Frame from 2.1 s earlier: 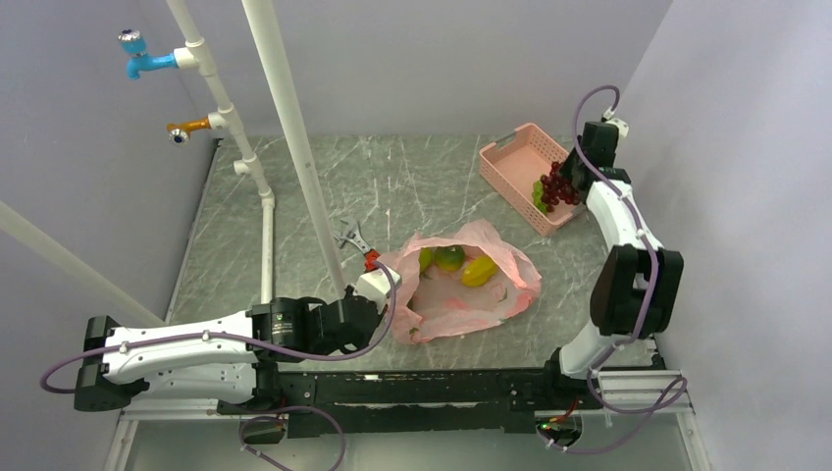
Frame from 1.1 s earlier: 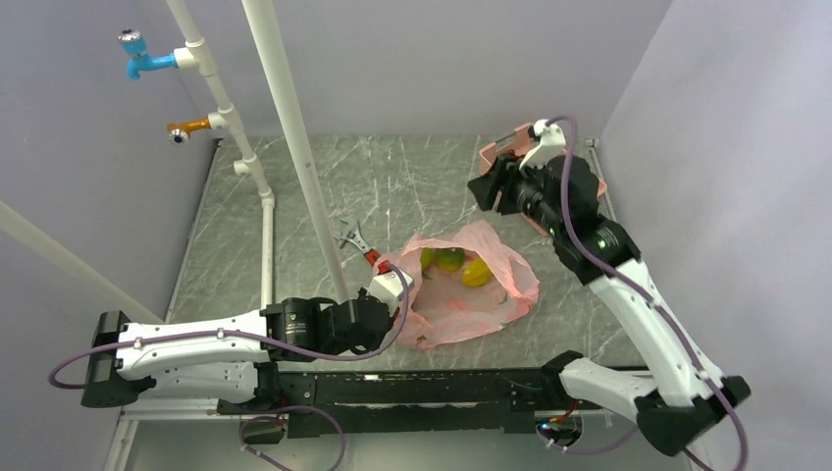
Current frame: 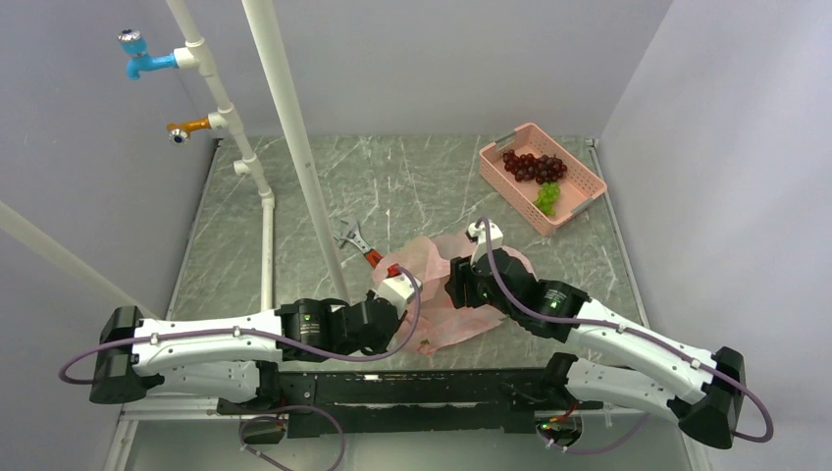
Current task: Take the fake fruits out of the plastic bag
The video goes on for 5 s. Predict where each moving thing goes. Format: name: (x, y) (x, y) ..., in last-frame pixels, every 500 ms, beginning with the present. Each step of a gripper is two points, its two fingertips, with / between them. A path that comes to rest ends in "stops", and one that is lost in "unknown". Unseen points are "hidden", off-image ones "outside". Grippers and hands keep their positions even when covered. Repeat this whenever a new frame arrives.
pink plastic bag: (454, 291) (454, 290) (454, 289) (455, 287) (456, 286) (462, 285) (462, 284) (461, 280) (457, 273) (450, 268) (442, 266)
yellow-green fruit: (416, 256) (415, 256) (415, 255) (415, 254) (415, 252) (415, 252) (415, 252) (415, 252) hidden (402, 247) (401, 247)
robot's left gripper: (397, 327)/(397, 327) (397, 328)/(397, 328) (398, 328)/(398, 328) (401, 330)/(401, 330) (407, 330)/(407, 330) (401, 317)/(401, 317) (398, 314)/(398, 314) (400, 313)/(400, 313) (413, 323)/(413, 323) (413, 329)/(413, 329) (409, 334)/(409, 334)
robot's right gripper: (447, 285)/(467, 278) (433, 303)/(452, 289) (439, 308)/(457, 296) (457, 288)/(483, 286) (451, 278)/(474, 276) (431, 291)/(449, 277) (444, 295)/(459, 288) (440, 287)/(464, 283) (451, 257)/(483, 257) (463, 257)/(492, 258) (472, 238)/(476, 239)

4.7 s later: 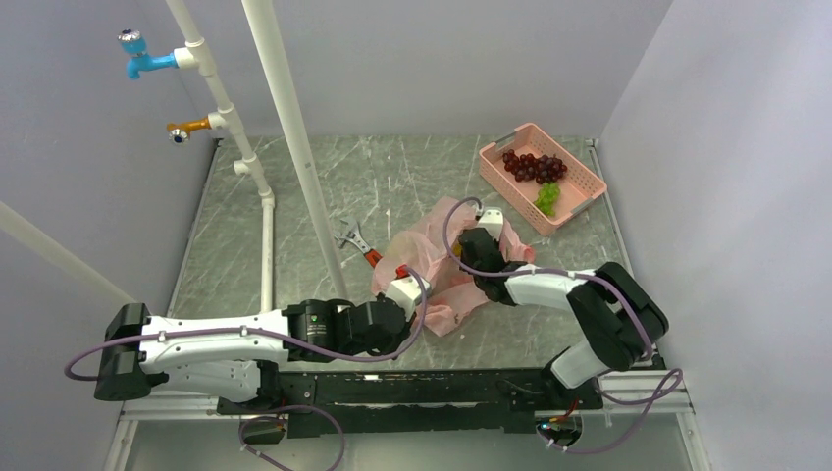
pink plastic bag: (446, 265) (439, 268) (444, 268) (446, 268) (446, 269) (446, 268) (445, 266) (439, 263) (435, 259) stops
robot's right gripper: (468, 252)/(481, 253) (472, 243)/(476, 243) (445, 266)/(452, 265) (437, 271)/(447, 268) (445, 281)/(452, 280) (456, 281)/(469, 279) (441, 281)/(458, 279) (441, 234)/(468, 238) (434, 228)/(463, 231) (433, 225)/(447, 227) (440, 221)/(454, 221)

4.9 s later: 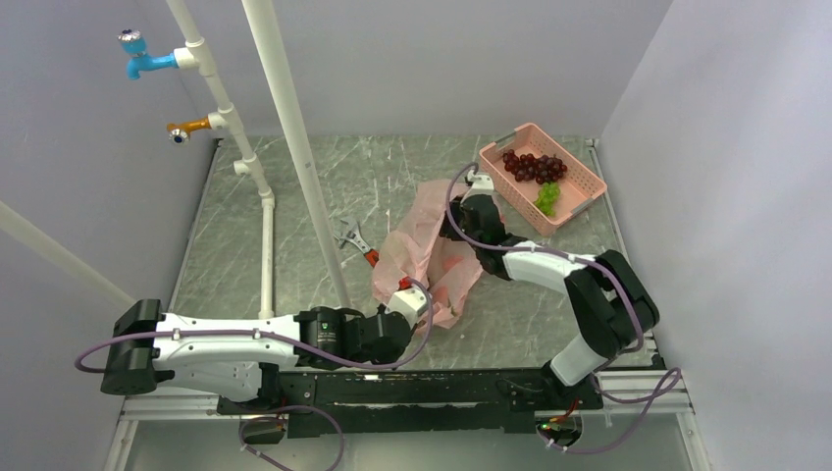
yellow starfruit: hidden hidden hidden (438, 243) hidden hidden hidden (450, 259) (486, 247) (542, 206) hidden
robot's right gripper: (439, 219)/(453, 219) (452, 243)/(457, 243) (445, 247)/(462, 247) (435, 234)/(461, 232) (428, 228)/(452, 223) (430, 219)/(444, 216) (432, 221)/(446, 218) (437, 261)/(450, 258) (485, 246)/(500, 245) (537, 206)/(556, 211) (547, 203)/(562, 210)

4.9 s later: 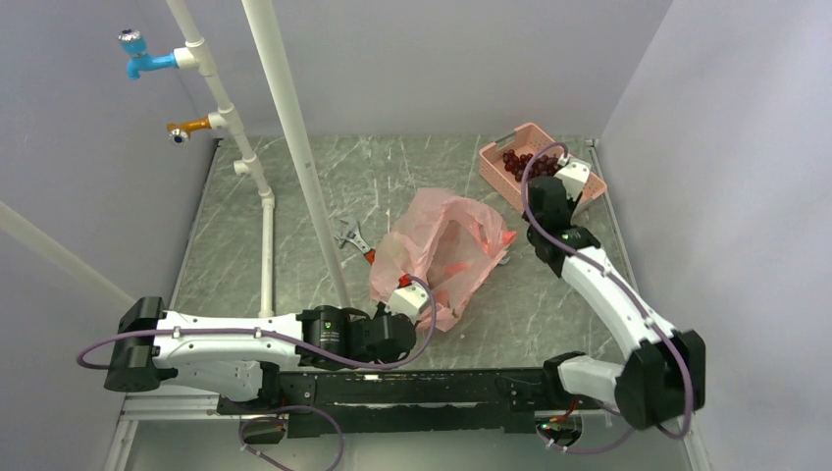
pink plastic bag: (438, 256) (438, 256) (438, 256) (438, 258) (437, 258) (435, 257) (431, 254) (426, 251) (423, 249) (424, 250) (428, 254)
robot's right gripper: (541, 204)/(557, 210) (558, 184)/(572, 192) (546, 179)/(572, 194) (494, 206)/(520, 209) (454, 266)/(472, 263) (434, 261)/(452, 256) (413, 237)/(434, 230) (403, 233)/(431, 224) (399, 232)/(424, 224) (403, 235)/(424, 227) (415, 240)/(437, 233)

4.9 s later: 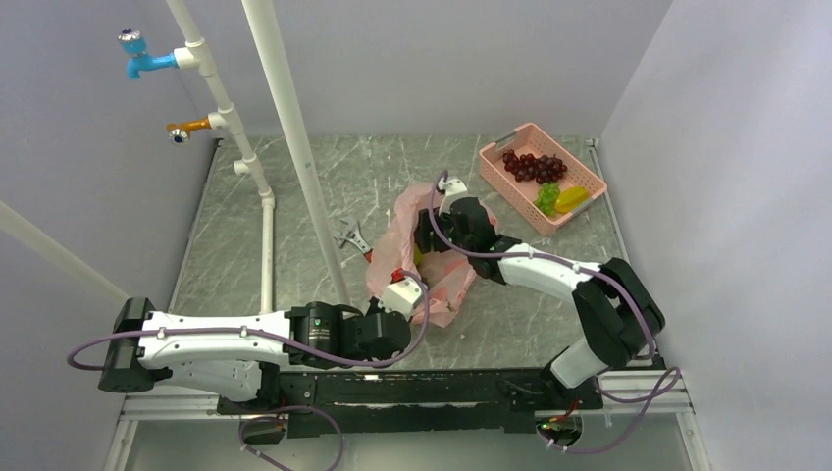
pink plastic bag: (428, 254) (430, 258) (433, 262) (435, 265) (439, 265) stops
green and orange mango: (420, 252) (422, 266) (424, 280) (425, 289) hidden hidden (534, 167) (527, 178) (523, 184) stops
robot's right gripper: (413, 236)/(435, 229) (422, 245)/(442, 237) (420, 265)/(437, 256) (414, 284)/(426, 276) (430, 241)/(439, 233) (524, 187)/(550, 198) (535, 178)/(558, 190) (519, 170)/(540, 179) (512, 184)/(533, 192) stops

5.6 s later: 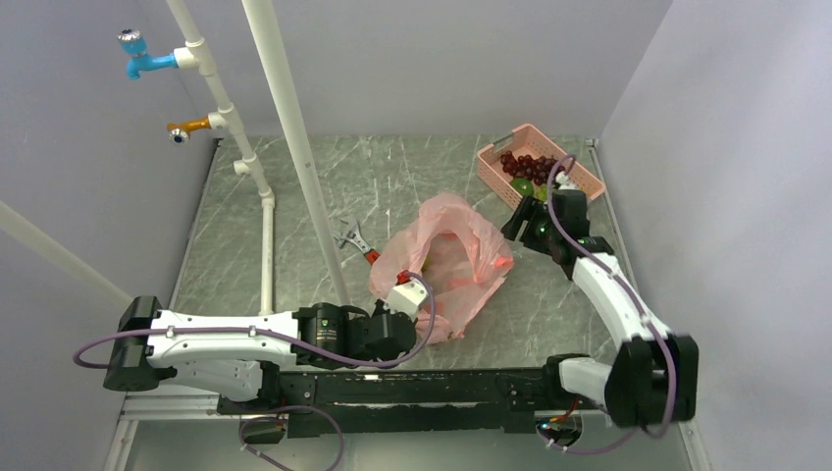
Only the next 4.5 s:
pink plastic bag: (442, 267) (441, 267) (440, 267) (441, 262) (436, 258) (426, 252) (422, 250) (421, 249) (433, 259) (439, 265)
yellow-green fruit: (420, 263) hidden hidden (420, 263) (419, 264) (408, 261) (406, 260) hidden (420, 269) (433, 285)
robot's right gripper: (504, 229)/(528, 239) (457, 239)/(480, 232) (436, 280)/(454, 272) (427, 274)/(445, 266) (404, 262)/(431, 251) (391, 252)/(419, 241) (391, 267)/(416, 257) (388, 260)/(410, 251) (401, 267)/(423, 259) (415, 285)/(437, 276)

